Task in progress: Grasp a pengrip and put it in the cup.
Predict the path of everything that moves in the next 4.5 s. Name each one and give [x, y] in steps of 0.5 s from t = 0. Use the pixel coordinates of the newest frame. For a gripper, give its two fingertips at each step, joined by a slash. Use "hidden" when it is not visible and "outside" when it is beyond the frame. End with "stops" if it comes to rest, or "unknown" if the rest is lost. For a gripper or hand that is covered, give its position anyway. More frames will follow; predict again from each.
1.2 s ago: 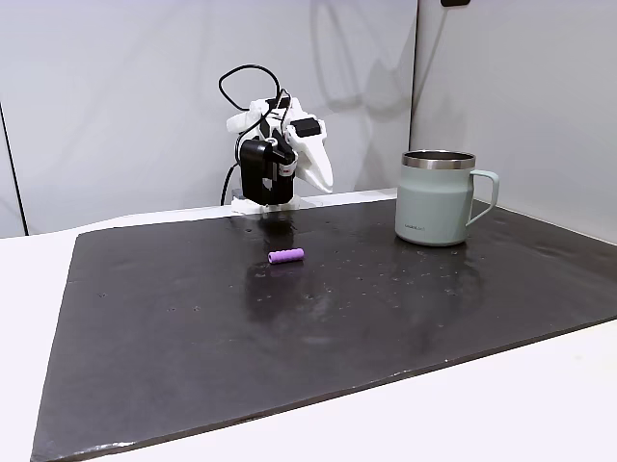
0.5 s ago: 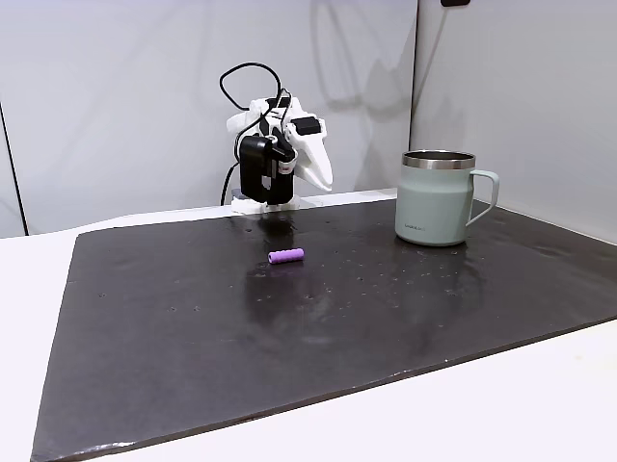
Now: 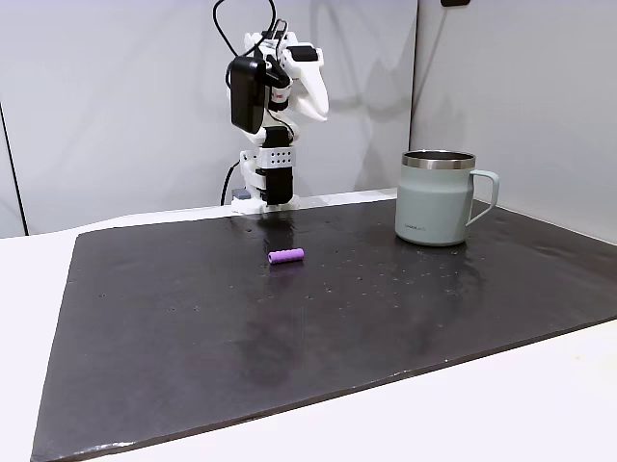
purple pen grip: [286, 256] [286, 256] [286, 256] [286, 256] [286, 256] [286, 254] [282, 185] [319, 120] [380, 95] [423, 101]
white robot gripper: [326, 115]/[325, 120] [303, 113]/[300, 123] [292, 163]/[287, 171] [282, 225]/[278, 221] [281, 262]/[276, 250] [279, 264]/[276, 254] [274, 188]/[273, 185] [312, 121]/[309, 120] [378, 96]/[370, 97] [425, 102]/[416, 107]

